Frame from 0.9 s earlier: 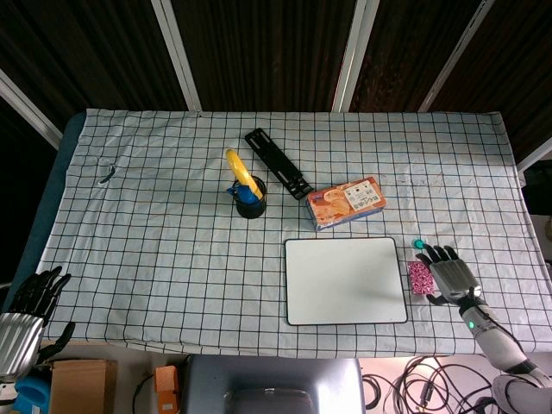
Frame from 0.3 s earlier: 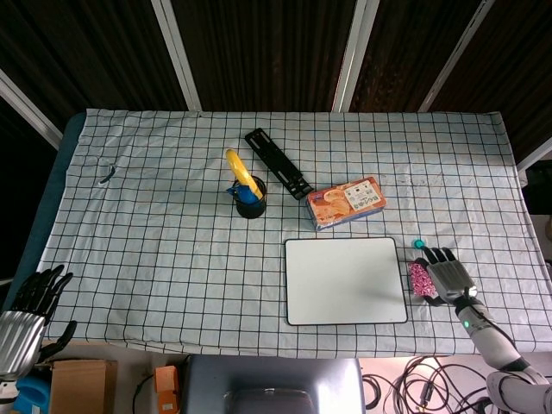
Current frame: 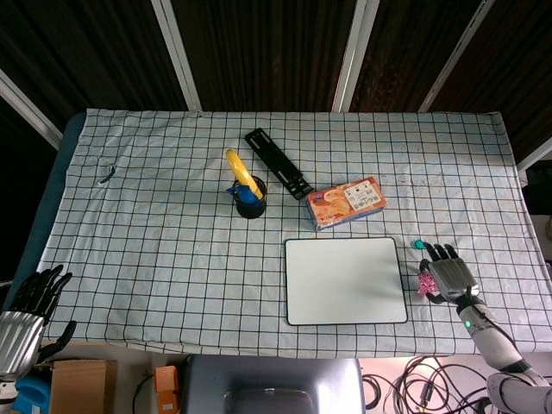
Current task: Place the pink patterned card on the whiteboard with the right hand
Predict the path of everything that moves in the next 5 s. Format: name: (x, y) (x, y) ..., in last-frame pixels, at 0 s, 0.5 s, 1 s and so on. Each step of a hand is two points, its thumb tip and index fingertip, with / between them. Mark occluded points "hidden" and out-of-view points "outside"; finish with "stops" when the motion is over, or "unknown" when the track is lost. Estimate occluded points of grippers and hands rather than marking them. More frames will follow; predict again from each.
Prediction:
pink patterned card: (430, 283) (398, 267) (363, 272) (355, 273) stops
teal round magnet: (418, 244) hidden (418, 244) (418, 244) (418, 244) (418, 244) (415, 245) (396, 249) (372, 260) (353, 274) (353, 274)
right robot hand: (427, 294)/(422, 269) (400, 282)/(391, 250) (378, 290)/(363, 251) (406, 259)/(398, 226) (415, 254)/(412, 228) (419, 255)/(417, 235) (416, 253)/(414, 238) (398, 256)/(394, 241) (374, 267)/(369, 250) (358, 280)/(350, 259) (363, 279)/(353, 254)

